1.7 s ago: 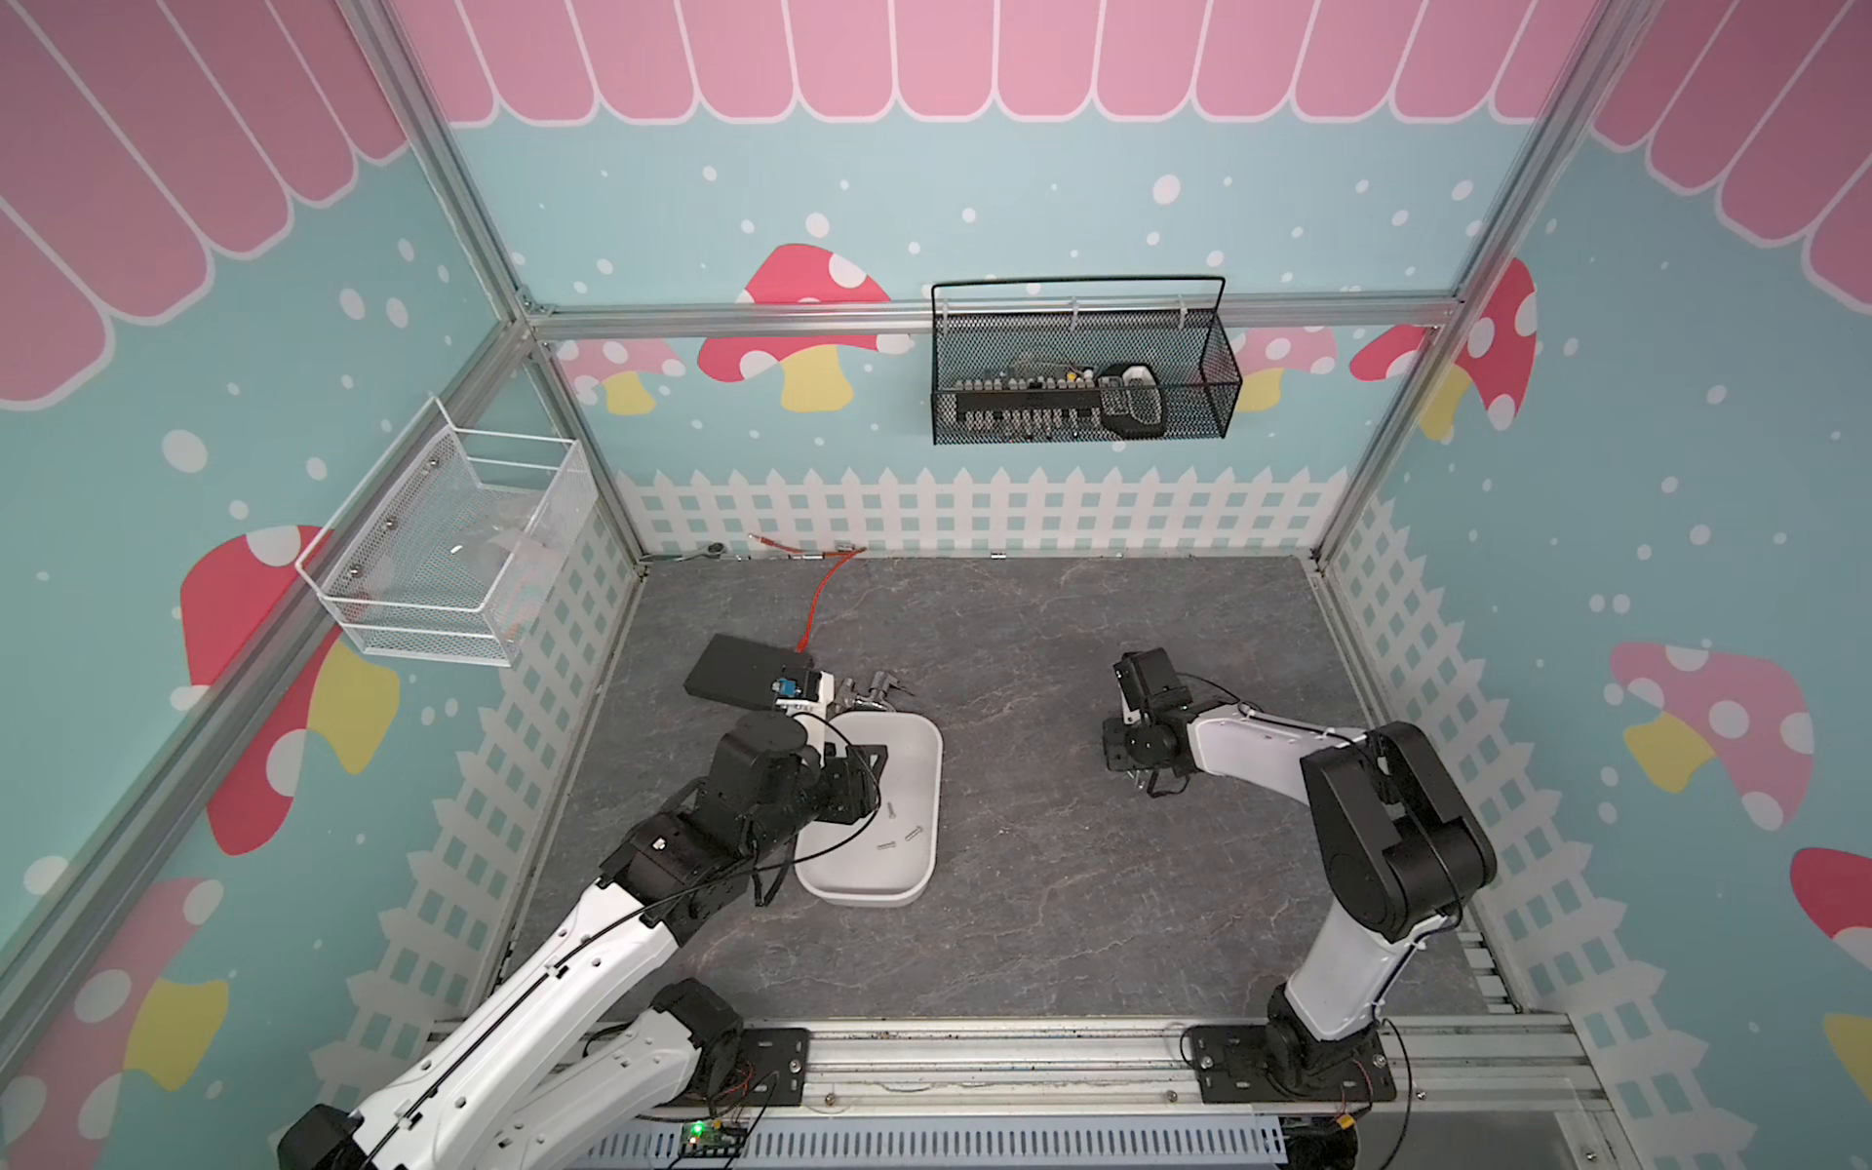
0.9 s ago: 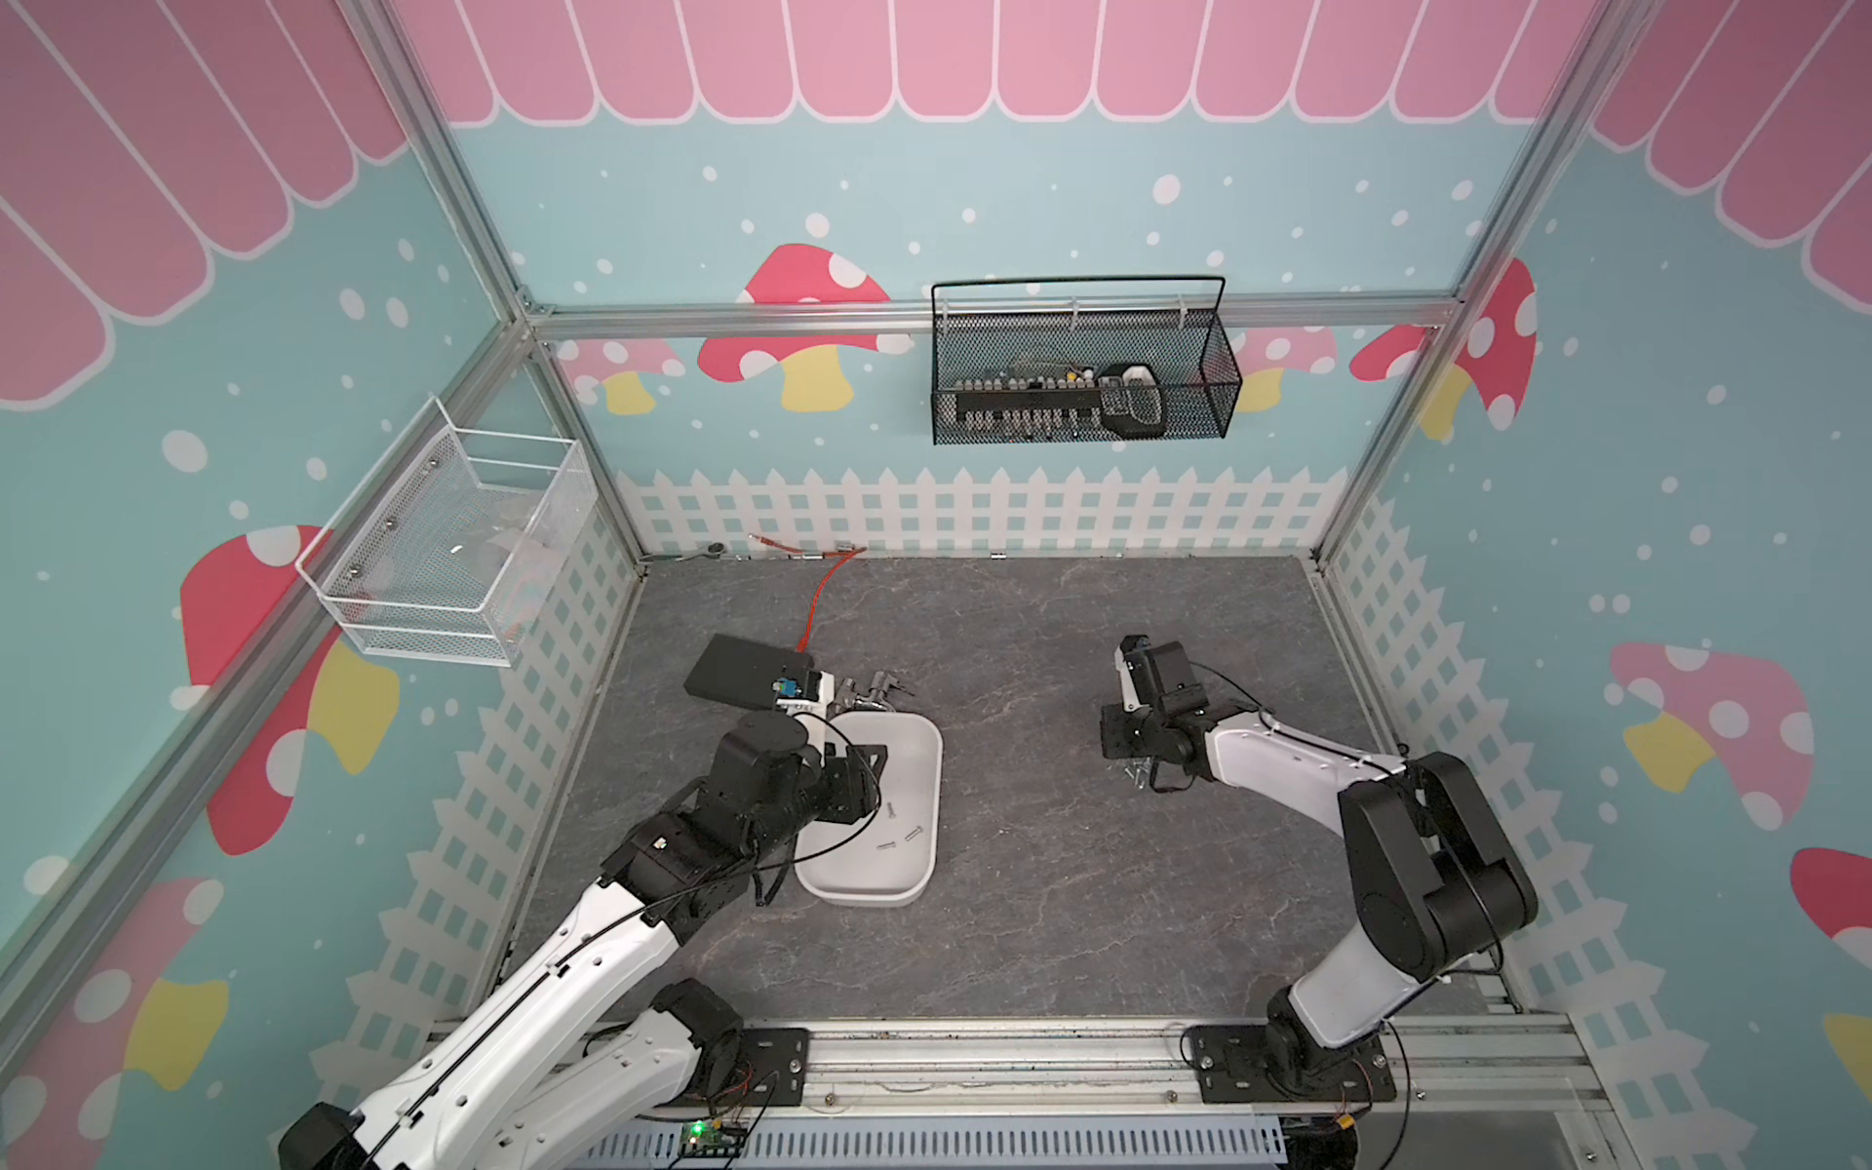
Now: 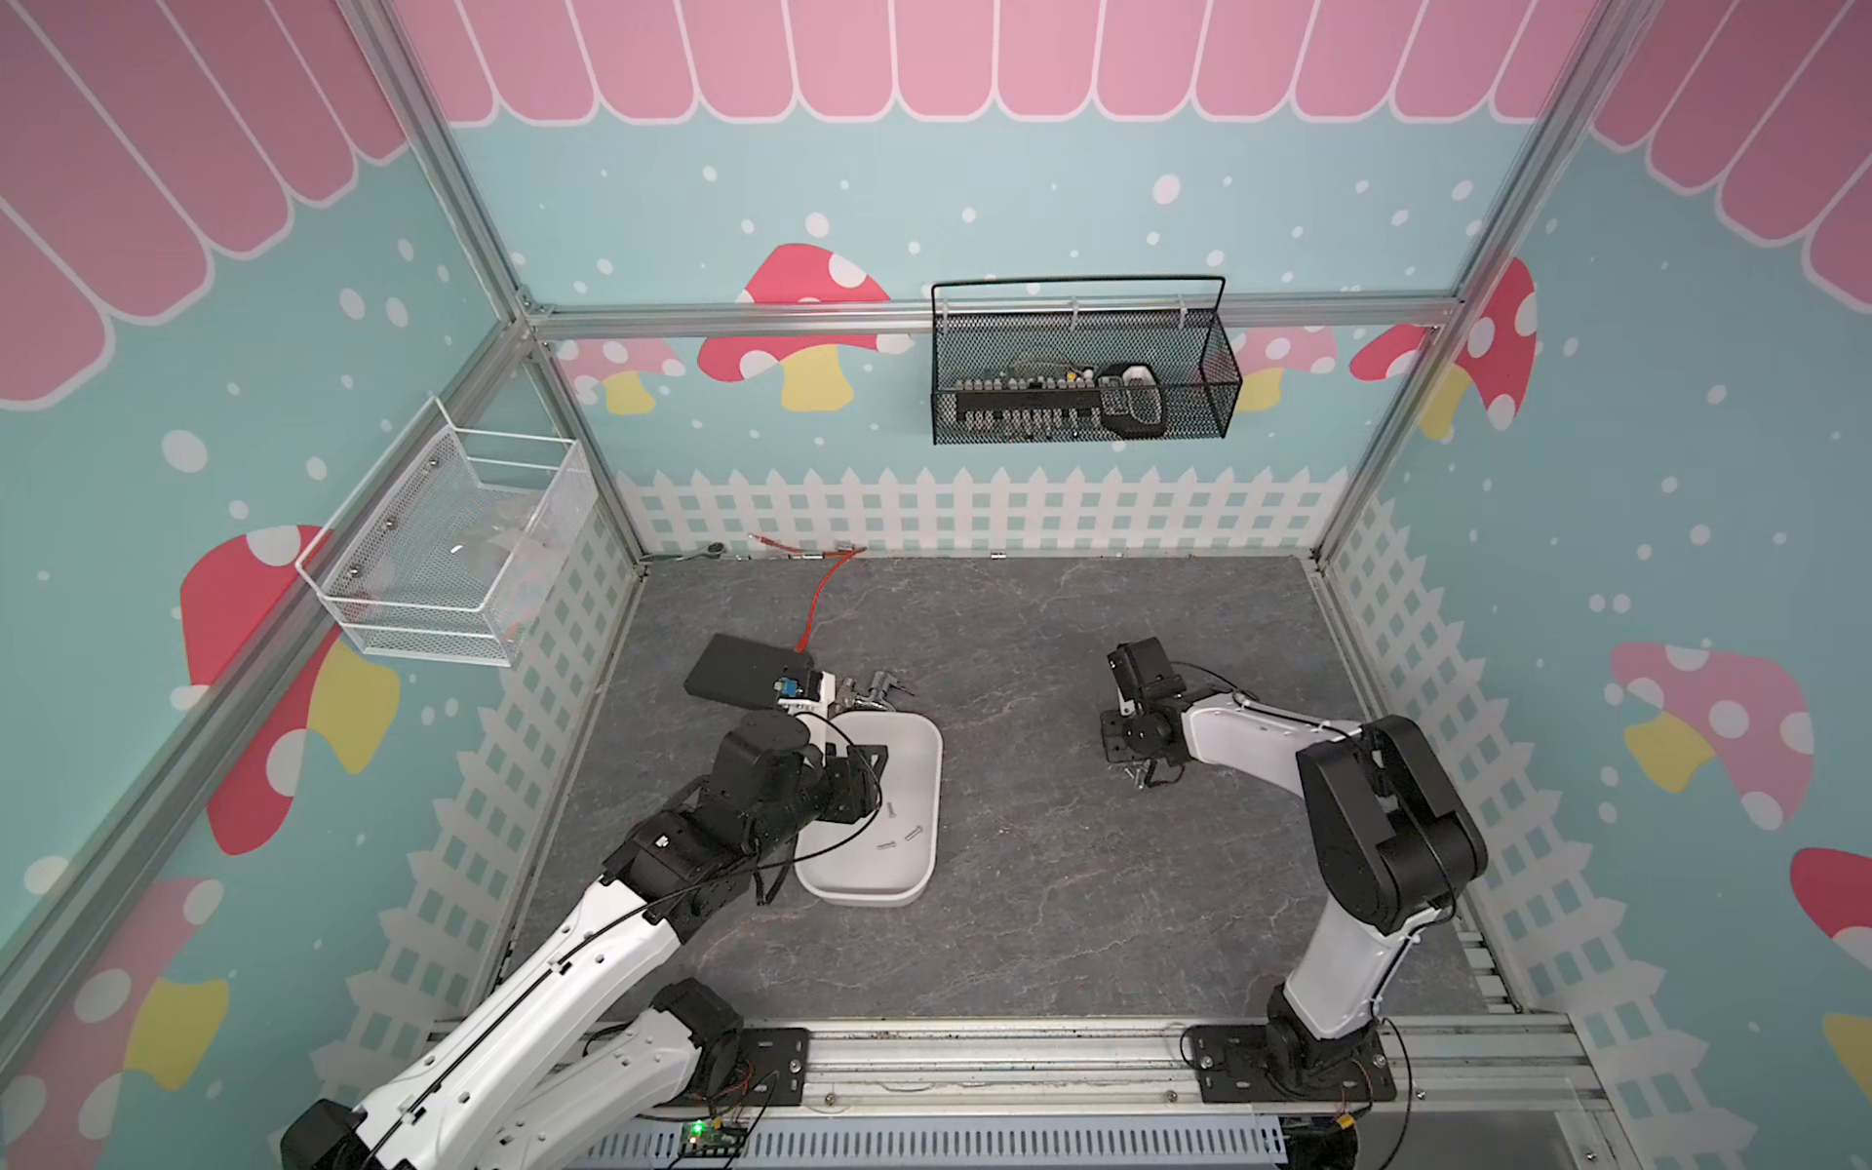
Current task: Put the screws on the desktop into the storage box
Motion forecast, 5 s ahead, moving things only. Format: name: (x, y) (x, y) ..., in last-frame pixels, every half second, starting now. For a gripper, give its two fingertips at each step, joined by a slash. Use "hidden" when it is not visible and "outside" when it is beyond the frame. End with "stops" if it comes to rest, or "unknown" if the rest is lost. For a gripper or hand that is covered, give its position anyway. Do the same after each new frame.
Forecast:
small silver screw: (1126, 769) (1126, 769) hidden hidden hidden hidden hidden (898, 834) hidden hidden hidden
left gripper: (883, 755)/(875, 804) (883, 755)/(875, 804) (883, 755)/(875, 804) (883, 755)/(875, 804) (885, 755)/(875, 804) (886, 755)/(875, 804) (887, 755)/(876, 804) (942, 759)/(930, 807) (1074, 771)/(1060, 813) (1140, 768)/(1126, 807) (1151, 762)/(1137, 800)
right gripper: (1112, 763)/(1109, 725) (1109, 761)/(1106, 733) (1109, 755)/(1107, 738) (1109, 753)/(1109, 741) (1081, 764)/(1081, 752) (987, 794)/(985, 780) (965, 800)/(960, 772) (1078, 783)/(1077, 739) (1156, 811)/(1160, 765) (1186, 822)/(1192, 775) (1185, 822)/(1190, 775)

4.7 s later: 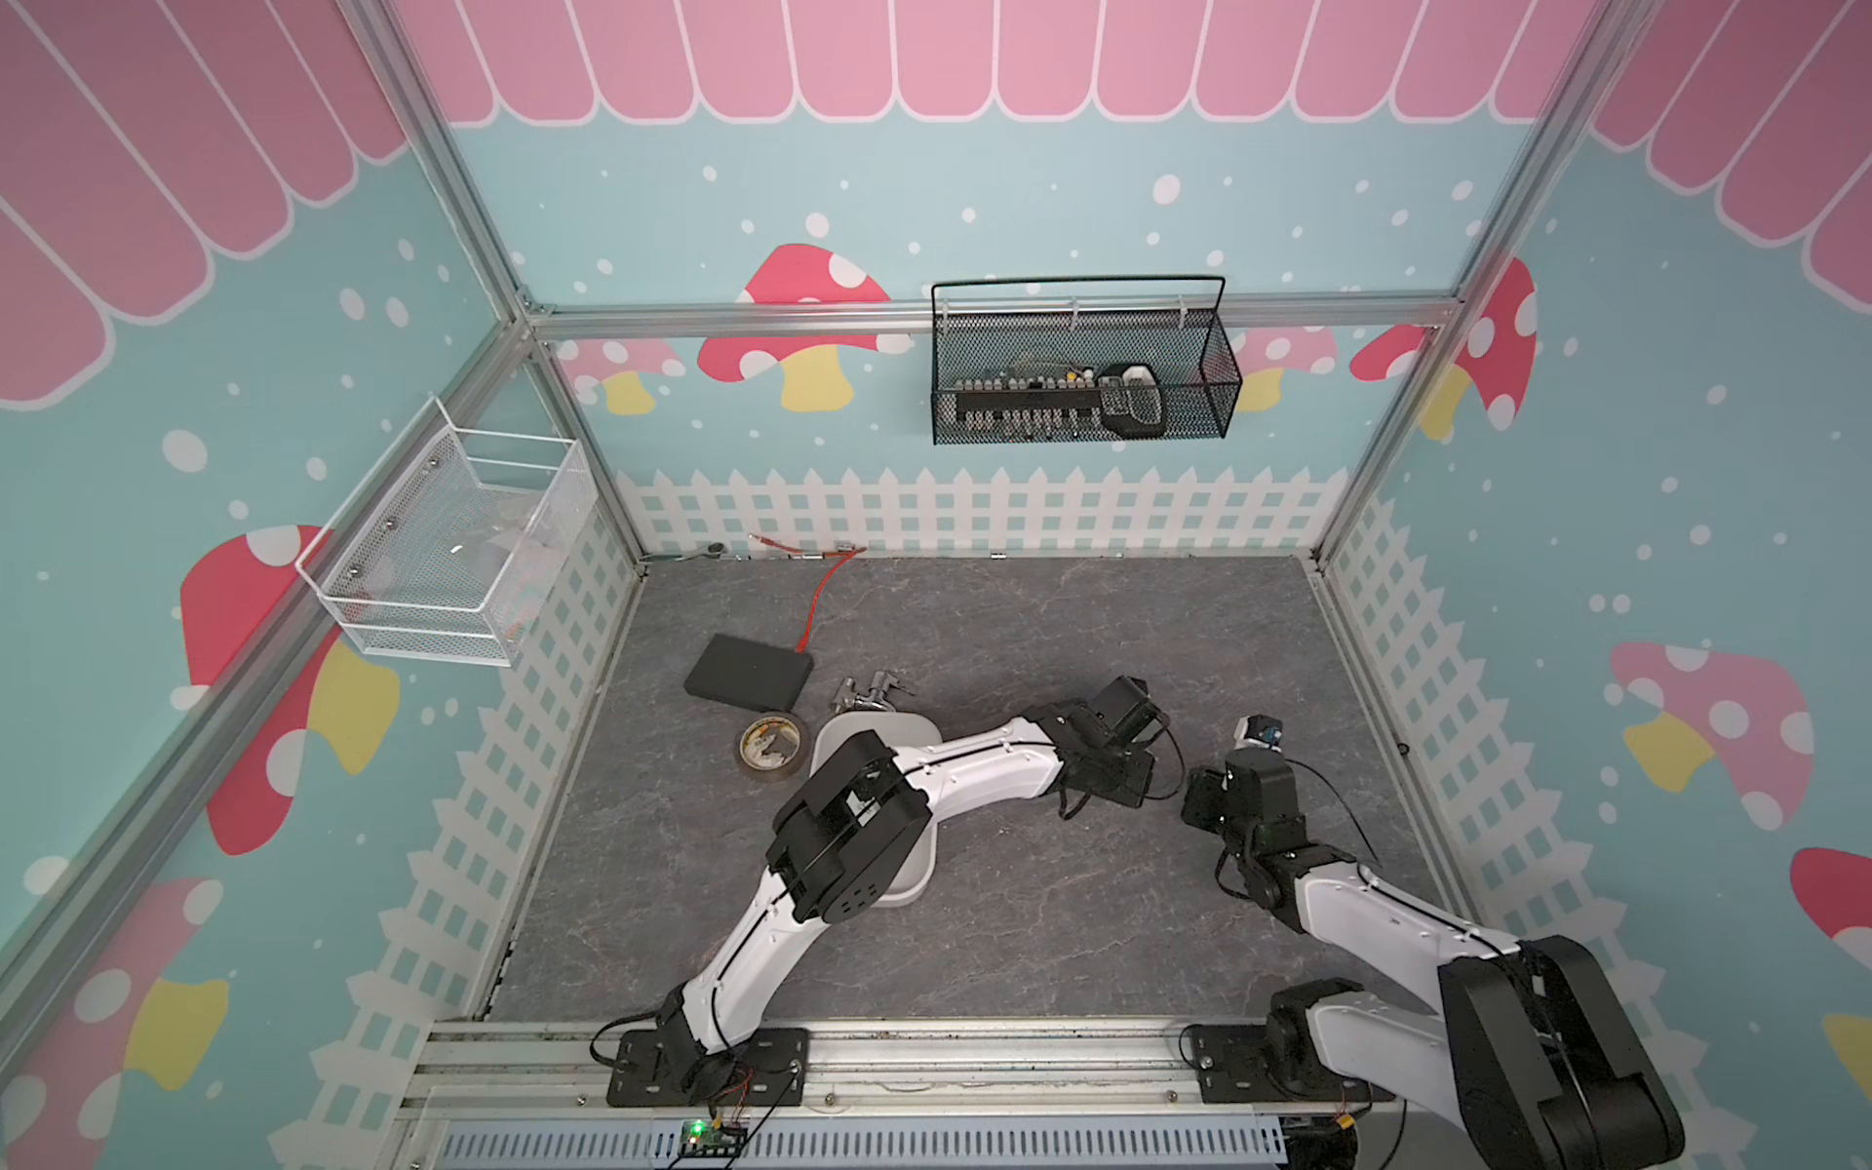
left gripper: (1150, 763)/(1135, 801) (1152, 760)/(1138, 799) (1150, 755)/(1135, 790) (1145, 759)/(1135, 786) (1140, 766)/(1133, 782) (1135, 769)/(1129, 778) (1132, 766)/(1126, 775) (1094, 749)/(1088, 758) (1004, 765)/(998, 774) (913, 781)/(907, 789) (891, 773)/(883, 799)

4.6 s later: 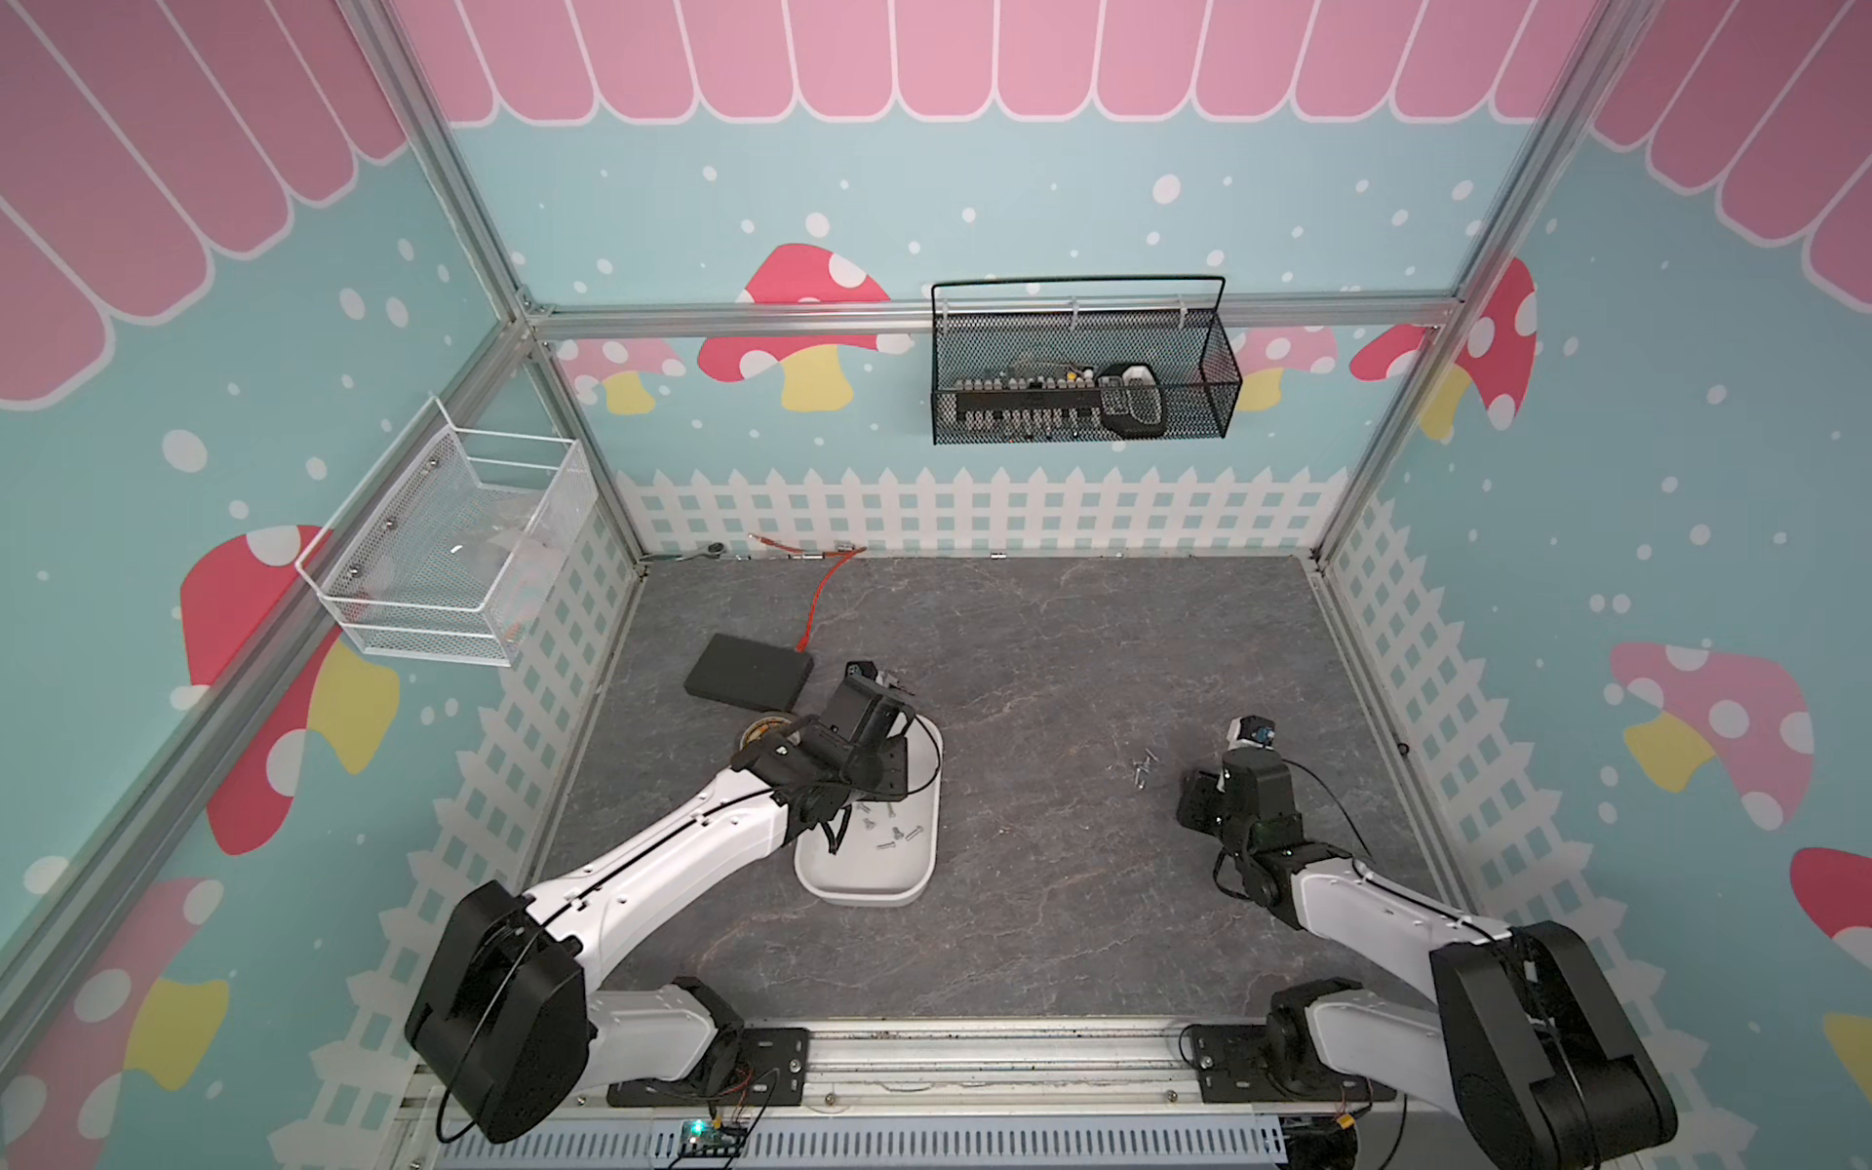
small silver screw: (1138, 784) hidden hidden hidden hidden hidden hidden hidden hidden hidden (892, 842)
right gripper: (1182, 822)/(1188, 775) (1158, 813)/(1161, 767) (1134, 803)/(1134, 759) (1125, 801)/(1125, 761) (1120, 800)/(1120, 765) (1114, 799)/(1114, 769) (1096, 787)/(1095, 765) (1078, 776)/(1076, 760) (1013, 783)/(1010, 771) (962, 801)/(958, 779) (1027, 784)/(1021, 737)

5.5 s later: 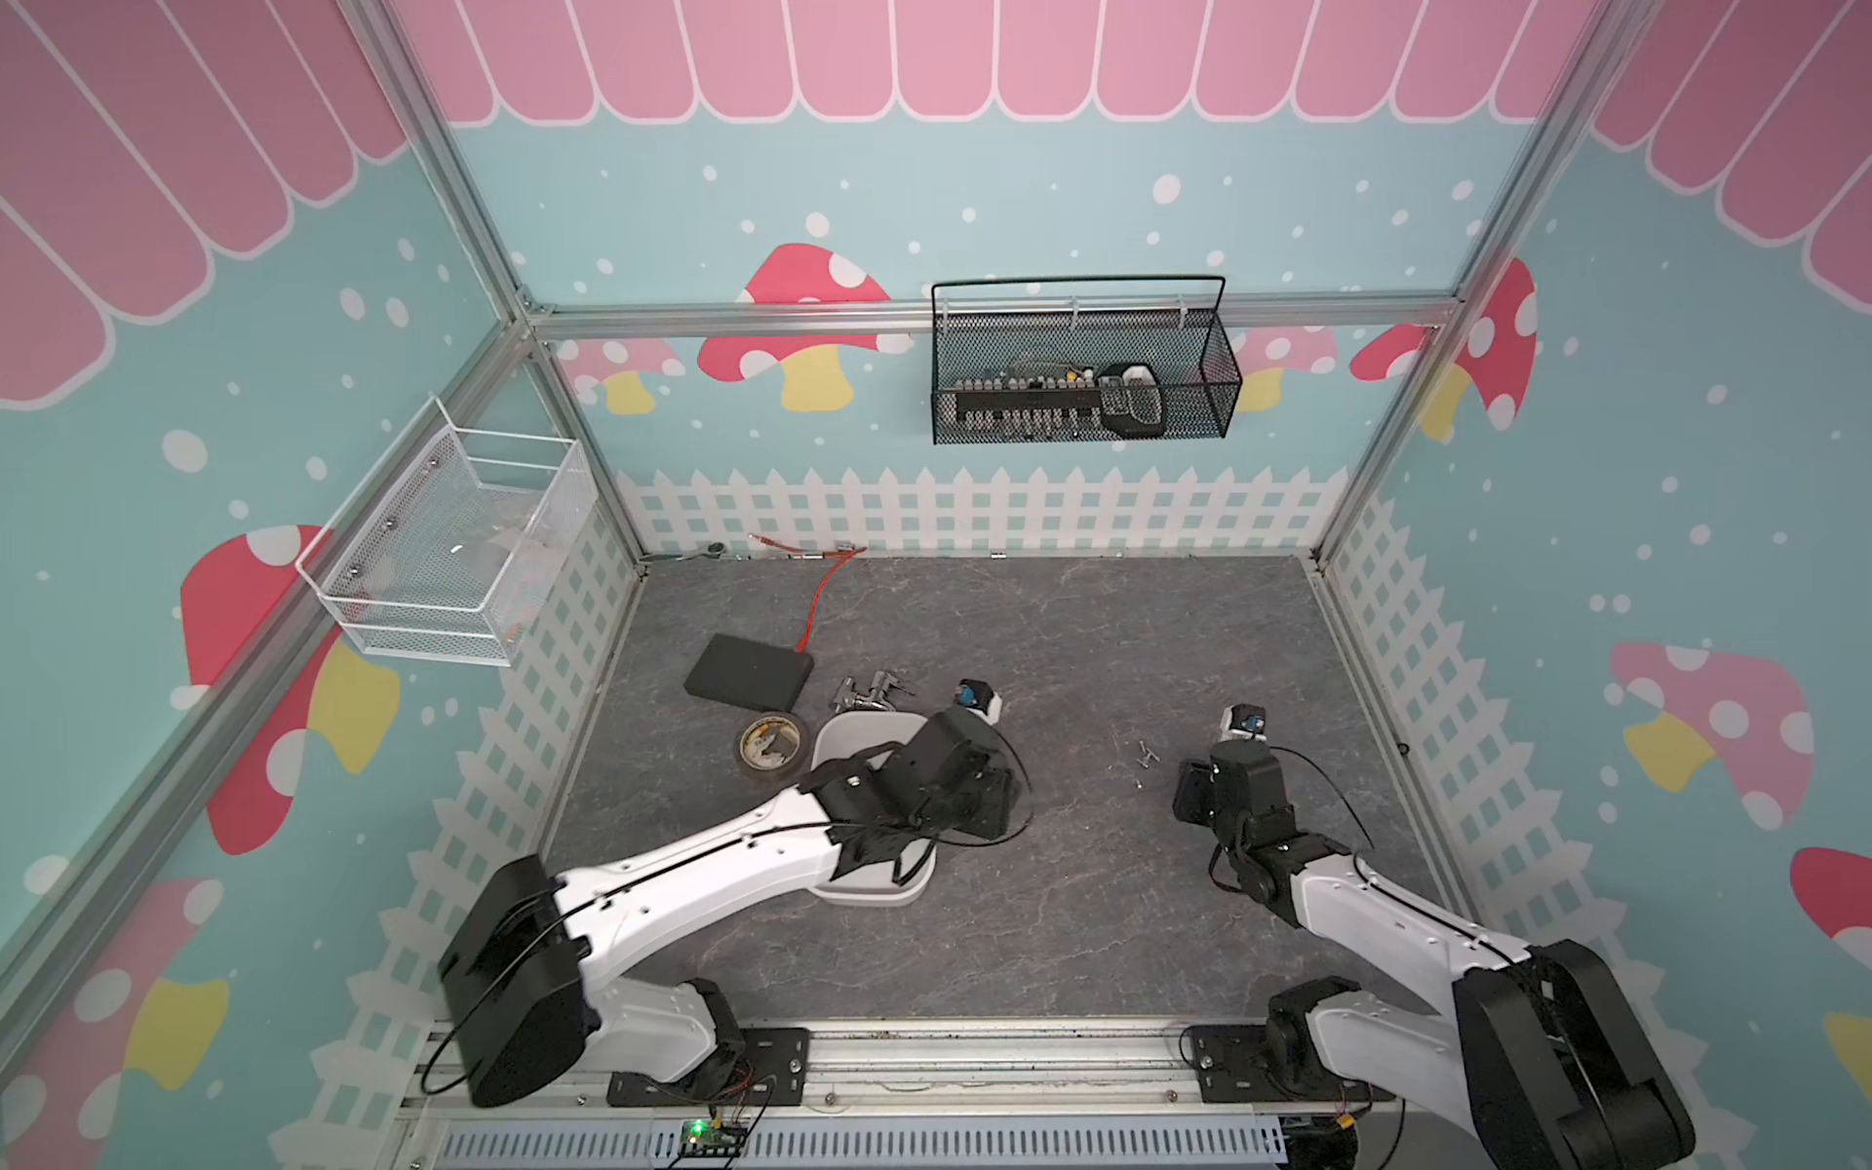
left gripper: (1015, 781)/(997, 831) (1167, 790)/(1152, 831) (1182, 779)/(1168, 816) (1179, 775)/(1164, 810) (1170, 769)/(1155, 804) (1167, 769)/(1152, 804) (1161, 772)/(1147, 807) (1158, 772)/(1144, 807) (1155, 778)/(1141, 813) stops

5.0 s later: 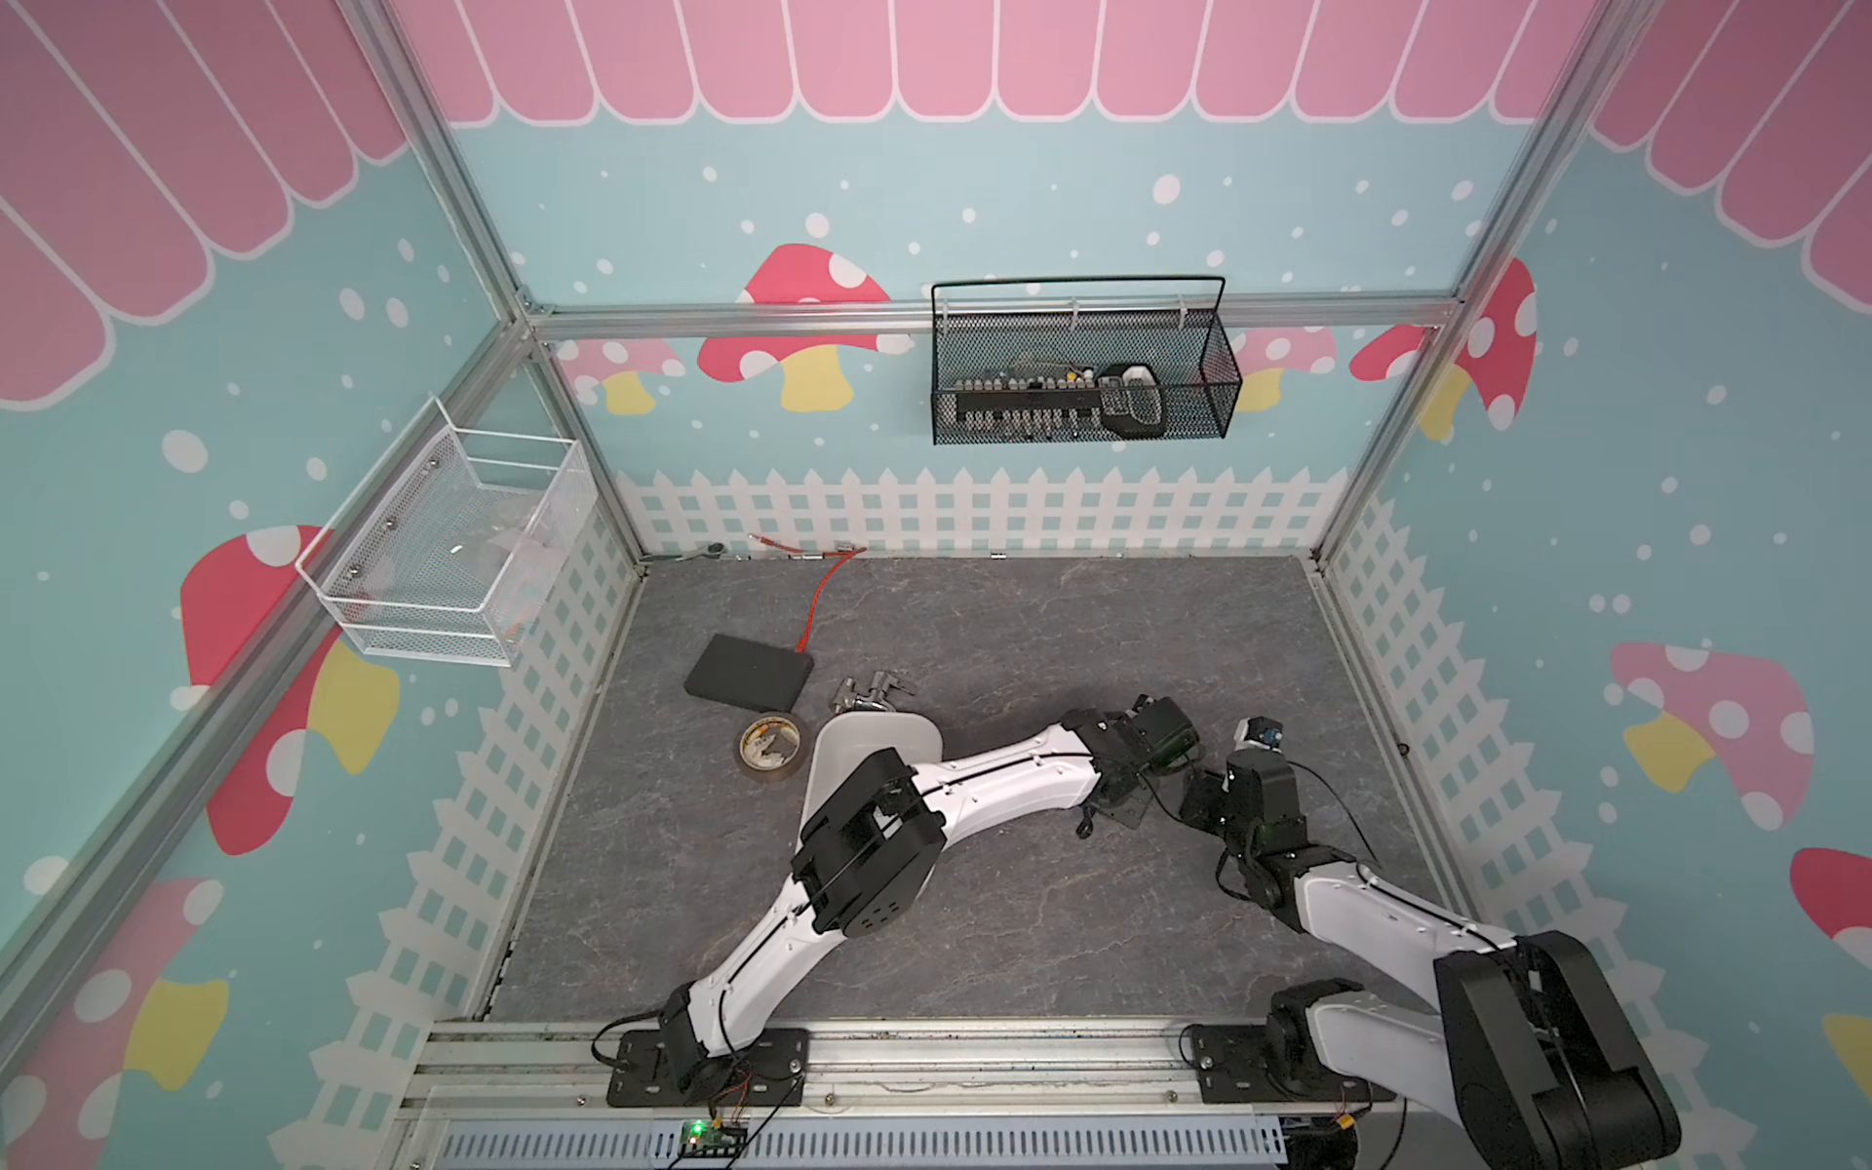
left gripper: (1150, 790)/(1132, 825) (1152, 796)/(1135, 831) (1151, 794)/(1133, 829) (1150, 793)/(1132, 828) (1142, 798)/(1125, 832) (1134, 803)/(1119, 836) (1133, 806)/(1121, 833) (1134, 807)/(1125, 829) (1128, 817)/(1120, 831) stops

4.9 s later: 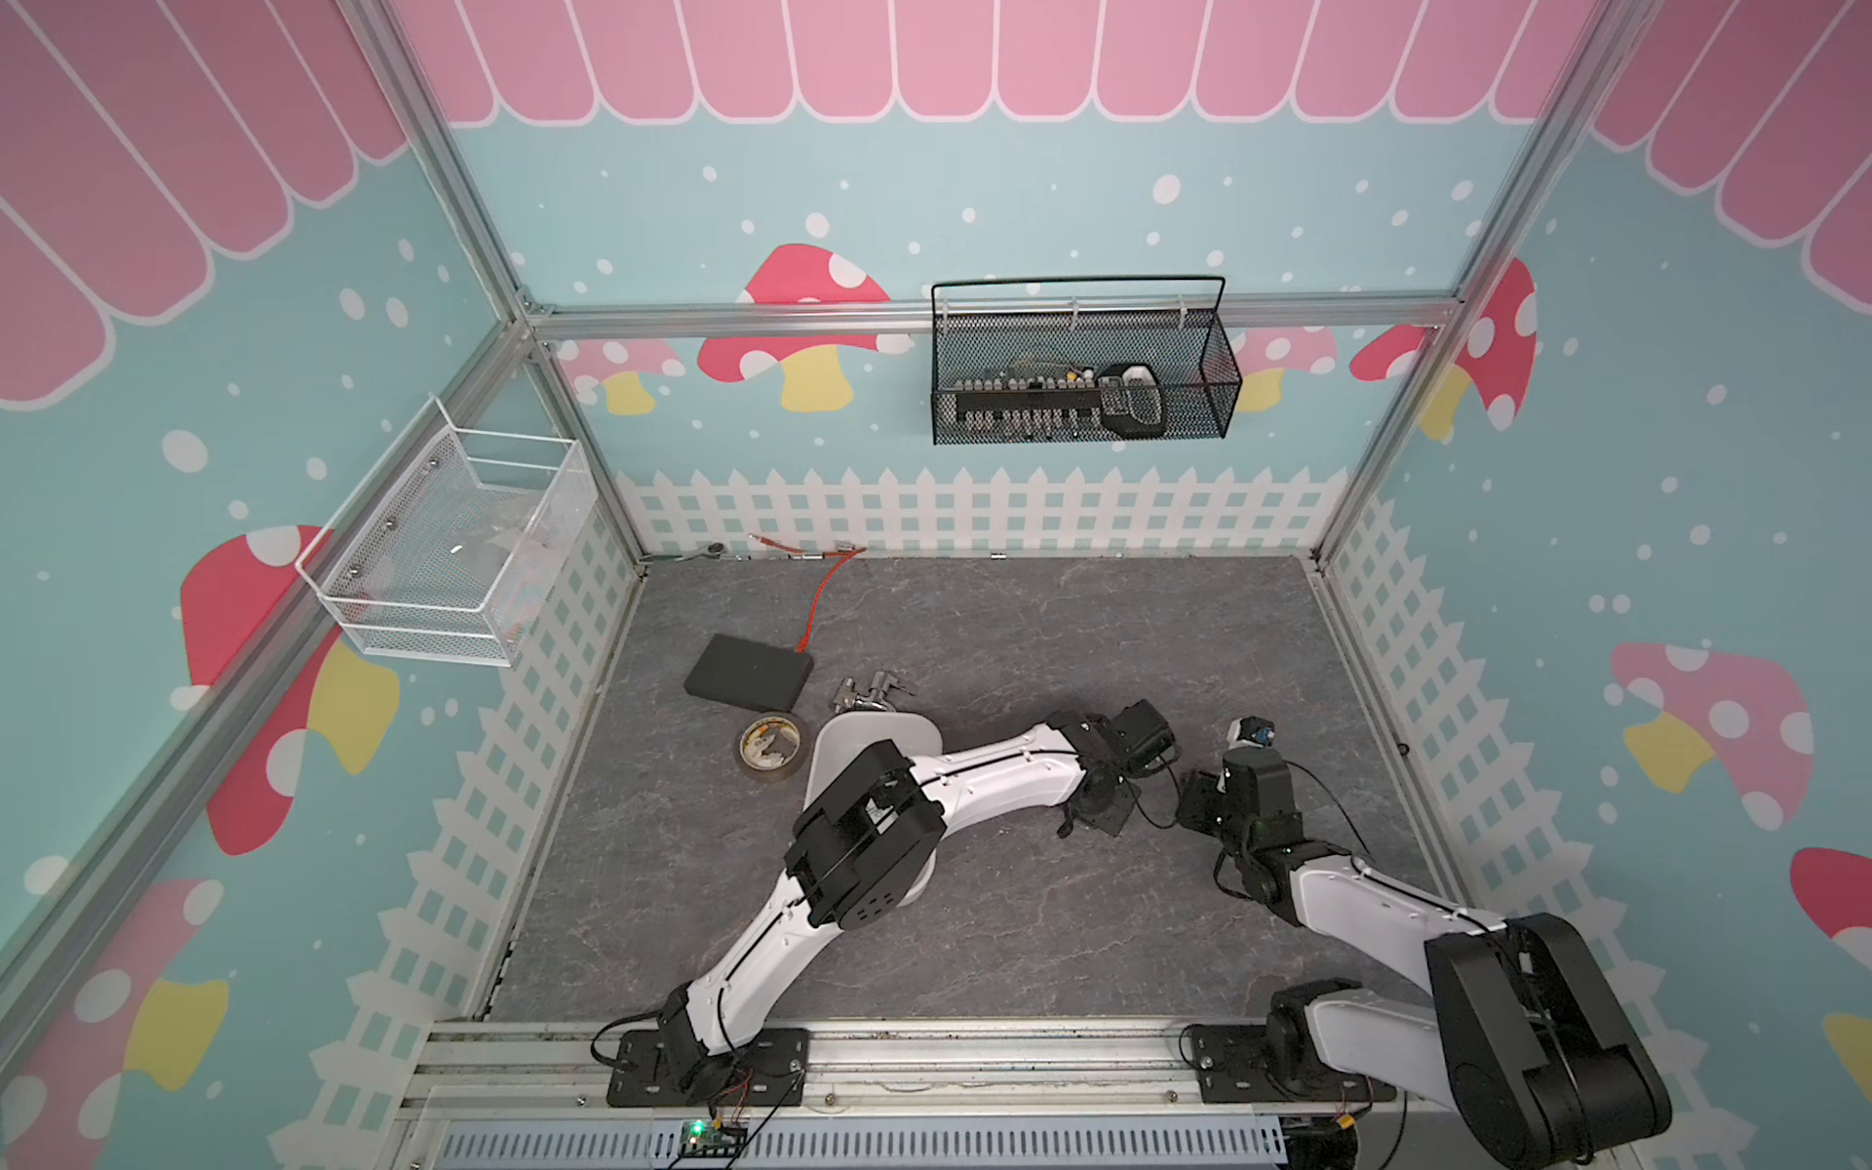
left gripper: (1123, 822)/(1117, 831) (1020, 796)/(1014, 804) (911, 768)/(904, 791) (895, 760)/(886, 810) stops
right gripper: (1179, 822)/(1185, 775) (1179, 822)/(1185, 775) (1174, 811)/(1179, 764) (1163, 787)/(1165, 741) (1143, 755)/(1143, 715) (1130, 757)/(1129, 720) (1124, 754)/(1121, 725) stops

